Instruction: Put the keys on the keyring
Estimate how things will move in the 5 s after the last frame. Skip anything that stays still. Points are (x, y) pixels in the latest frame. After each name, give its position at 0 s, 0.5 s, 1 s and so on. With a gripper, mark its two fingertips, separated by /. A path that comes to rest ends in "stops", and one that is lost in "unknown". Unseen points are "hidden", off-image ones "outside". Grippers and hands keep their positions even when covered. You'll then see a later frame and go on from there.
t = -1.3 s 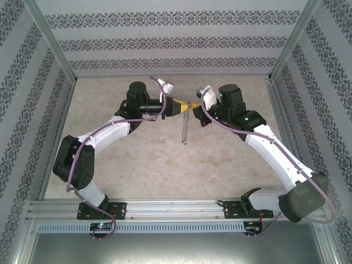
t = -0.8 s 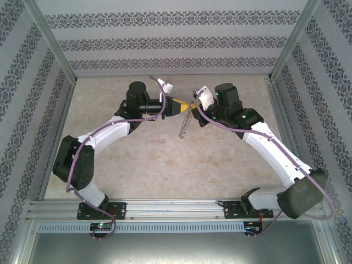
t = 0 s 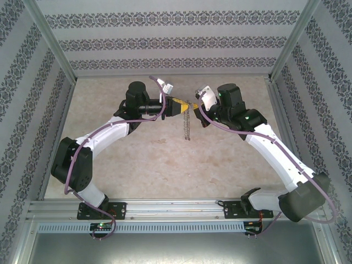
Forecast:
grey metal keyring plate: (187, 120) (189, 121) (190, 124) (188, 122) (190, 121) (189, 124) (189, 121) (189, 113) (176, 112) (163, 111) (164, 124)
robot's left gripper: (187, 106)/(187, 106) (188, 107)/(188, 107) (189, 107)/(189, 107) (189, 107)/(189, 107) (189, 107)/(189, 107) (189, 109)/(189, 109) (188, 109)/(189, 110) (178, 107)/(184, 115) (152, 105)/(165, 111) (137, 105)/(153, 109) (134, 107)/(150, 110)
robot's right gripper: (195, 110)/(196, 109) (193, 109)/(193, 109) (195, 108)/(195, 108) (193, 109)/(193, 109) (194, 109)/(194, 109) (196, 110)/(196, 110) (196, 109)/(196, 109) (196, 103)/(196, 103) (193, 103)/(193, 103) (169, 96)/(170, 96) (177, 128)/(178, 128)

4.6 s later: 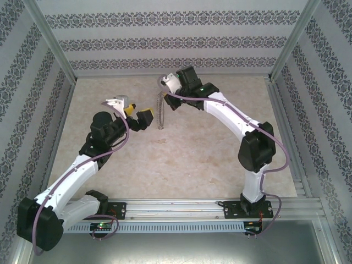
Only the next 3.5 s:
grey metal keyring plate: (161, 111) (165, 128) (167, 134) (168, 137) stops
robot's left gripper: (136, 105)/(152, 109) (134, 107)/(150, 110) (136, 108)/(151, 111) (138, 108)/(154, 111) (131, 105)/(148, 108) (106, 116)/(128, 116) (99, 127)/(119, 126) (103, 120)/(122, 120)
robot's right gripper: (167, 98)/(167, 98) (180, 132)/(180, 132) (185, 142)/(185, 142) (183, 153)/(189, 150) (196, 131)/(213, 127) (229, 112)/(250, 116) (240, 119)/(260, 123) (229, 121)/(248, 121)

